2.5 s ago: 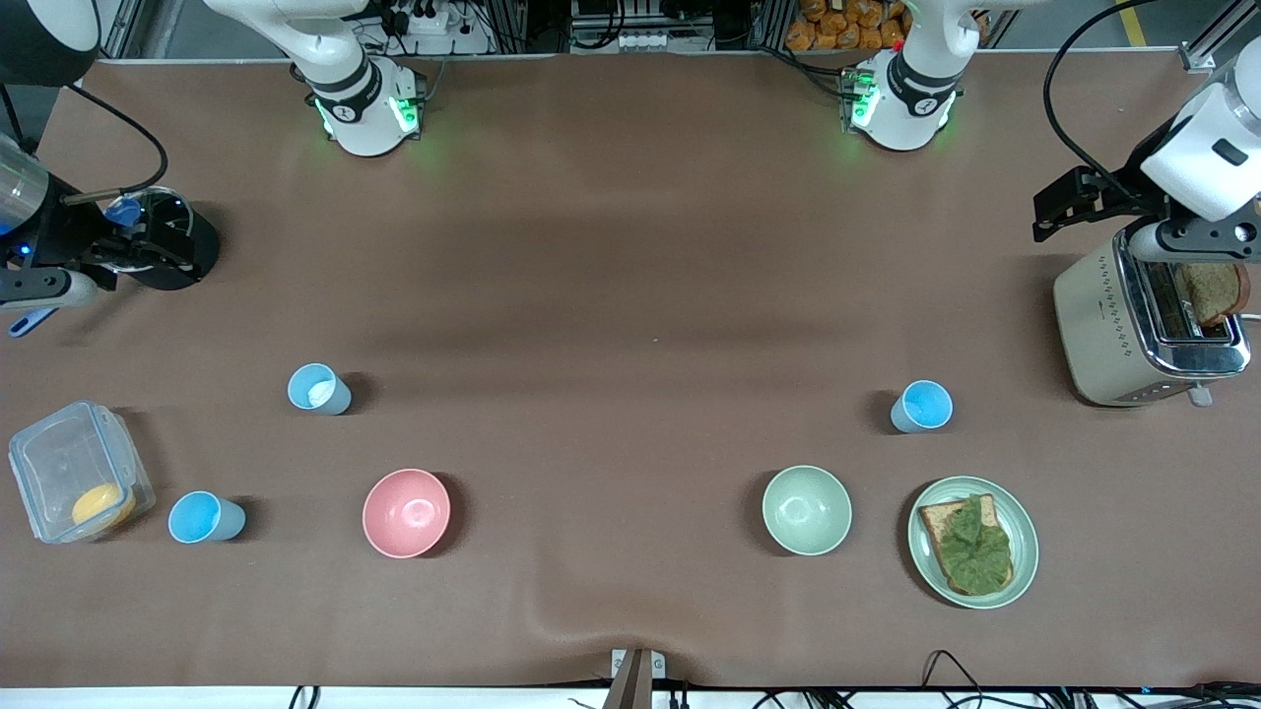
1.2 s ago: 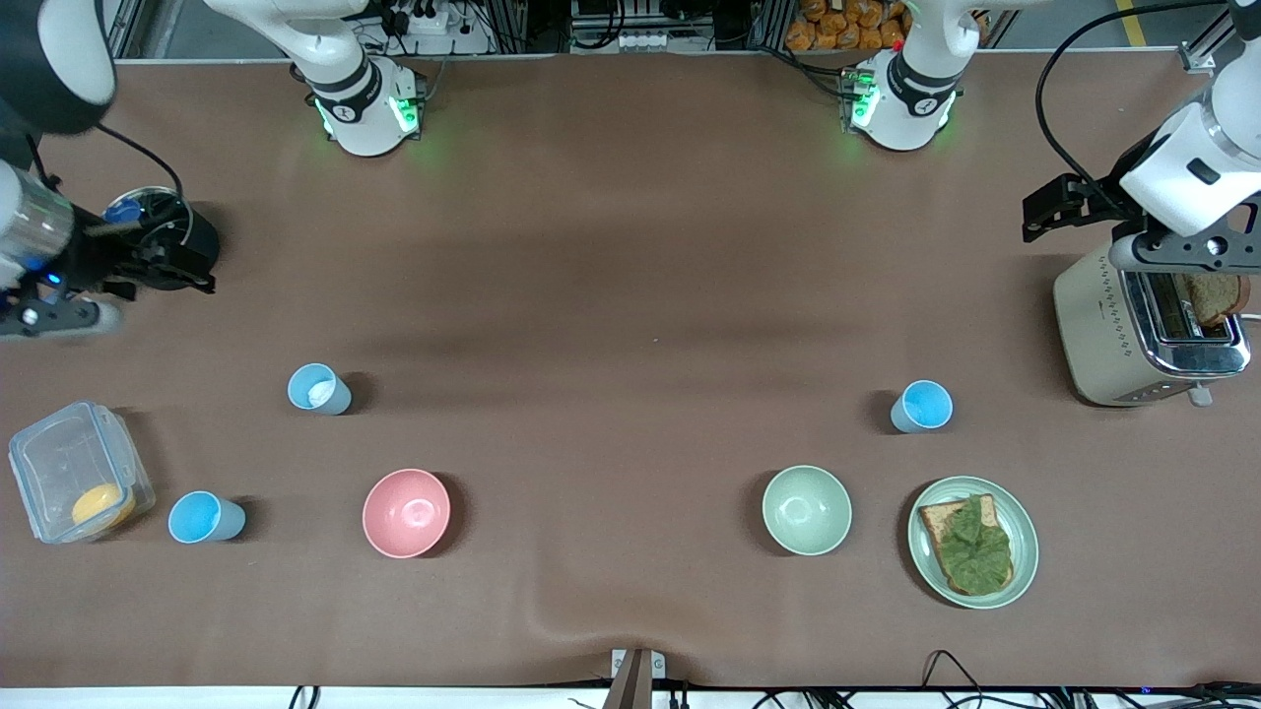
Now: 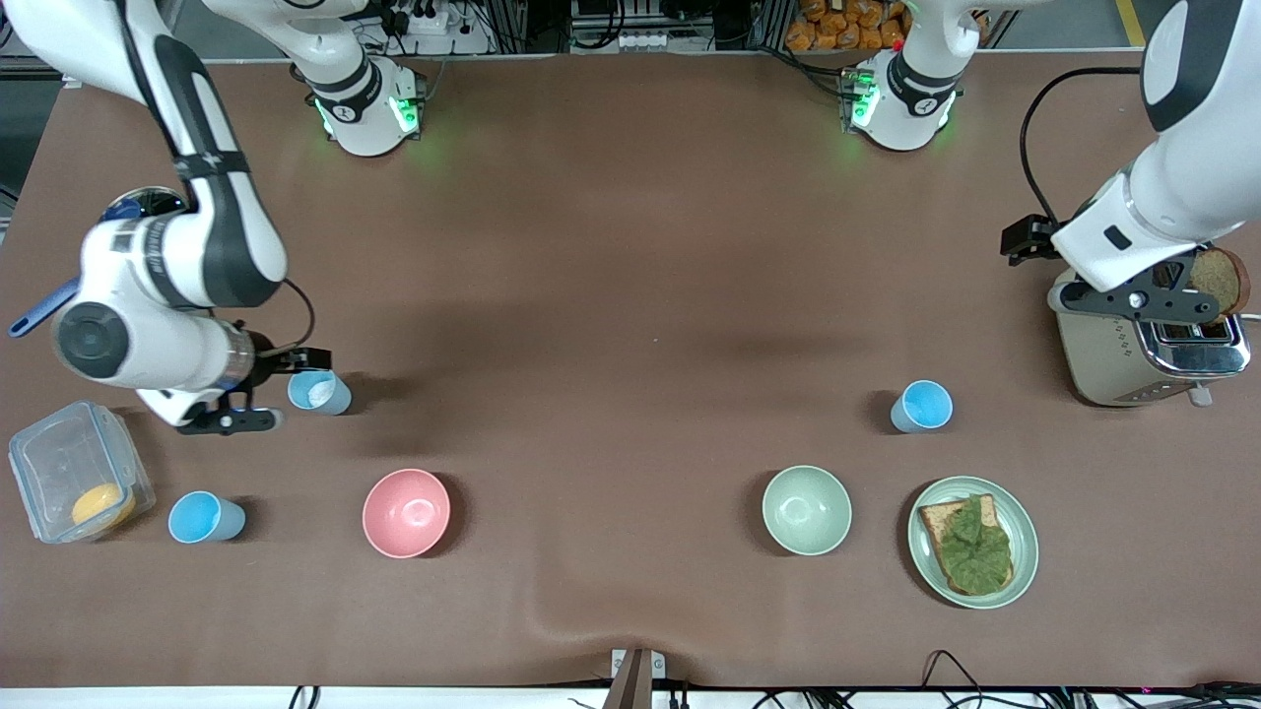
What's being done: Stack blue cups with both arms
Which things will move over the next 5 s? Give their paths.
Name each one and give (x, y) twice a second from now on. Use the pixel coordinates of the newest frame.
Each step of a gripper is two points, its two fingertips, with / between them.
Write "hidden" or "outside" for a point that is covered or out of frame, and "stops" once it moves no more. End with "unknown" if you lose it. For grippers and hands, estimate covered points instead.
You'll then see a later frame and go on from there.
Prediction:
blue cup with white contents: (319, 390) (323, 391) (327, 392) hidden hidden hidden hidden hidden hidden (633, 323) (633, 323)
empty blue cup: (920, 408) (920, 408) (920, 408) (920, 408) (920, 408) (918, 410) (919, 410) (922, 413) (925, 415) (933, 419) (970, 428)
robot's left gripper: (1014, 260)/(1096, 267) (1008, 300)/(1084, 306) (1006, 353)/(1077, 358) (965, 391)/(1029, 398) (923, 394)/(980, 402) (912, 394)/(967, 402) (908, 396)/(961, 404) (918, 401)/(943, 404) (932, 407)/(935, 408) (947, 425)/(950, 425) (982, 429)/(984, 428)
robot's right gripper: (266, 367)/(324, 364) (300, 373)/(352, 370) (341, 382)/(351, 381) (331, 382)/(334, 381) (435, 340)/(437, 340) (568, 309)/(570, 310) (633, 329)/(635, 330) (638, 323)/(650, 325) (620, 323)/(669, 330) (524, 337)/(583, 345) (355, 362)/(421, 363)

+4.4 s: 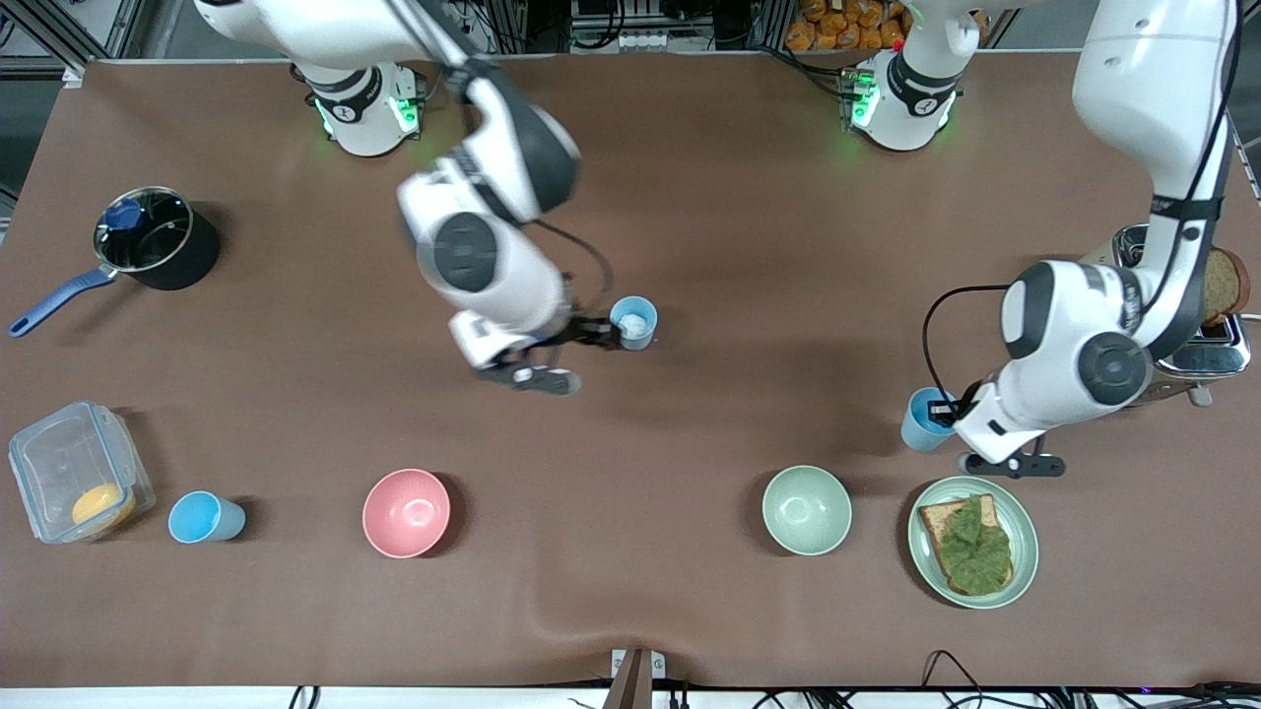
empty blue cup: (928, 418) (965, 427) (947, 415) (898, 374) (833, 315) hidden hidden hidden hidden (630, 309) (632, 310)
robot's left gripper: (945, 422)/(948, 422) (977, 430)/(980, 429) (972, 409)/(974, 408) (890, 379)/(892, 378) (856, 311)/(859, 310) (766, 260)/(769, 259) (694, 243)/(697, 243) (658, 271)/(661, 271) (648, 291)/(651, 291) (642, 292)/(646, 291) (626, 298)/(668, 292)
robot's right gripper: (548, 333)/(606, 343) (371, 360)/(436, 362) (216, 366)/(284, 360) (93, 318)/(169, 308) (77, 301)/(157, 290) (88, 306)/(167, 294) (88, 306)/(167, 294) (93, 299)/(171, 290) stops

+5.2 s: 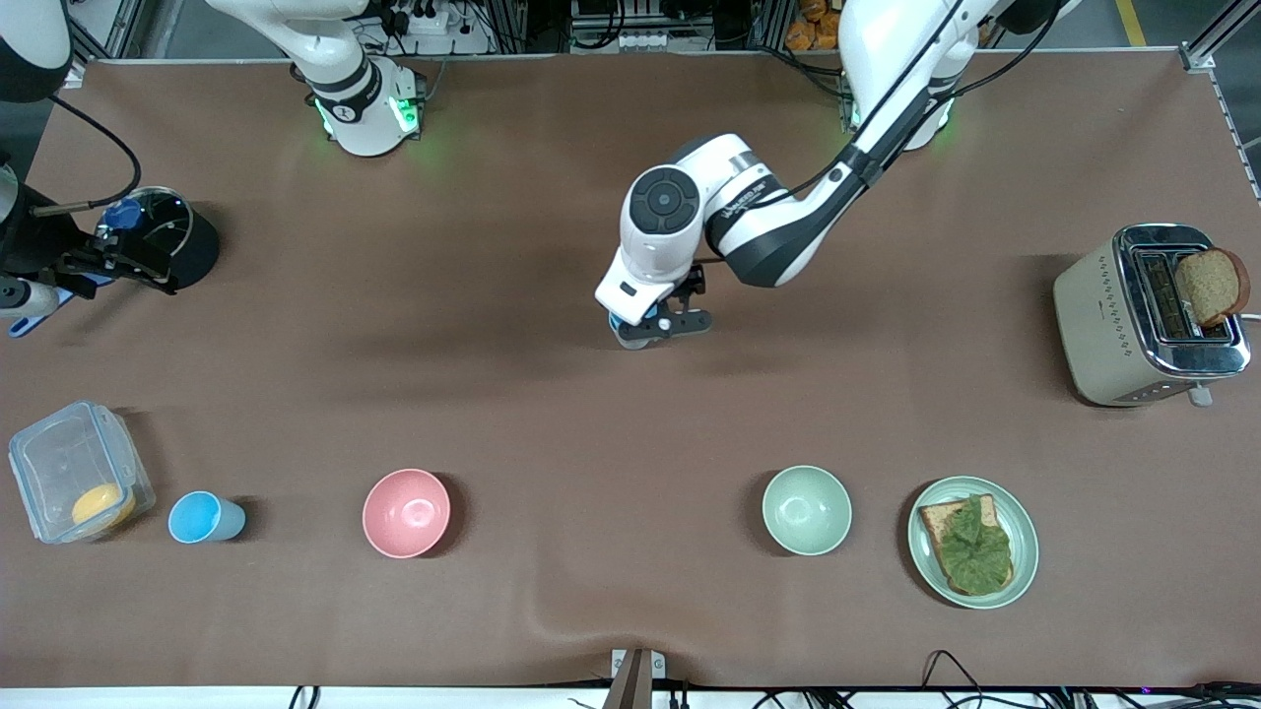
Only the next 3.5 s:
robot's left gripper: (623, 305)/(677, 297) (698, 355)/(757, 340) (752, 328)/(818, 314) (862, 299)/(938, 288) (1012, 275)/(1095, 263) (1099, 221)/(1187, 207) stops

